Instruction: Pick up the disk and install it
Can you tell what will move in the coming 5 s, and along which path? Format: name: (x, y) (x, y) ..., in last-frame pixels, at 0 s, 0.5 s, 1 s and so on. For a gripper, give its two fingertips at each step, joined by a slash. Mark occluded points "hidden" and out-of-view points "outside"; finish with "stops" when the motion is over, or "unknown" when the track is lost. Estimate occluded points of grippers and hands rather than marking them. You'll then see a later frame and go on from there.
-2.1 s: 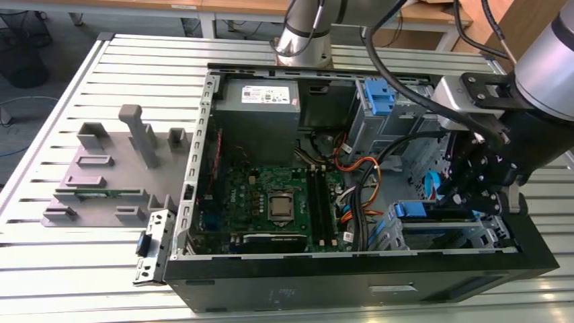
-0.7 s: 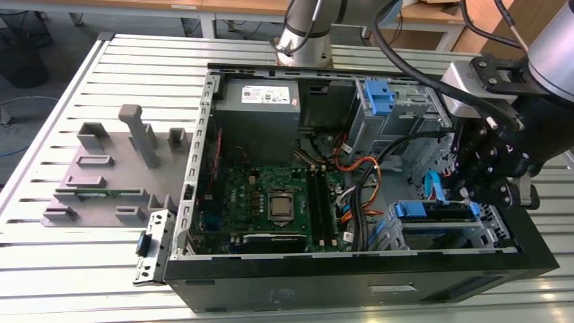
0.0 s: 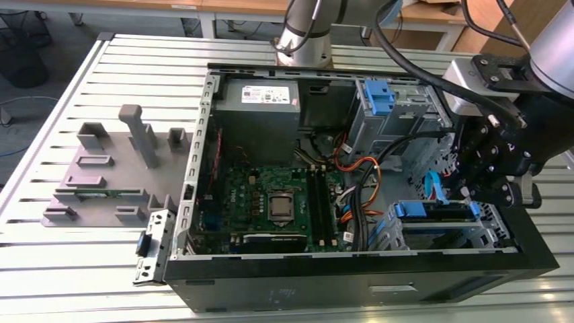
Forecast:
gripper: (446, 203)/(449, 212) (446, 203)/(450, 212) (452, 202)/(456, 212) (461, 202)/(466, 211) (466, 202)/(470, 211) (466, 202)/(471, 211) (467, 201)/(472, 210) (468, 199)/(473, 209) stops

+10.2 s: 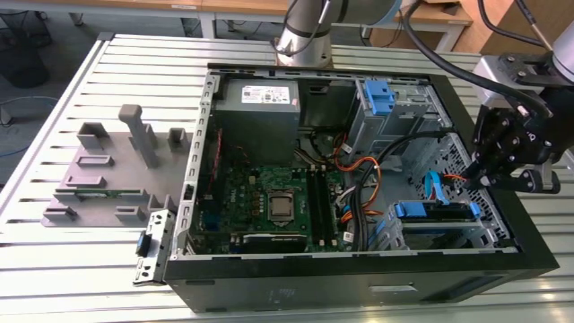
gripper: (465, 194)/(469, 202) (467, 194)/(471, 203) (468, 196)/(472, 204) (467, 197)/(471, 205) (465, 197)/(469, 206) (462, 199)/(466, 207) (458, 200)/(462, 208) stops

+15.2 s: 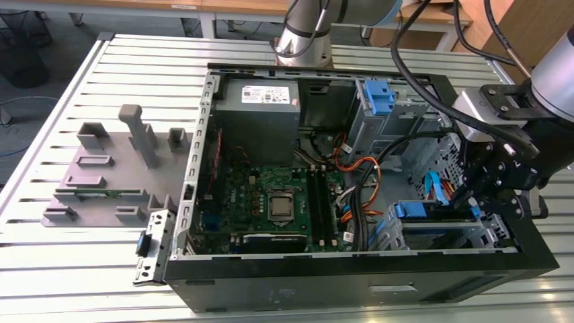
gripper: (455, 217)/(458, 221) (455, 217)/(457, 221) (454, 218)/(457, 222) (454, 219)/(456, 223) (453, 220)/(455, 224) (453, 220)/(455, 224) (452, 217)/(456, 226) (453, 216)/(458, 225) (459, 209)/(464, 218) (463, 205)/(468, 214) (463, 204)/(468, 214)

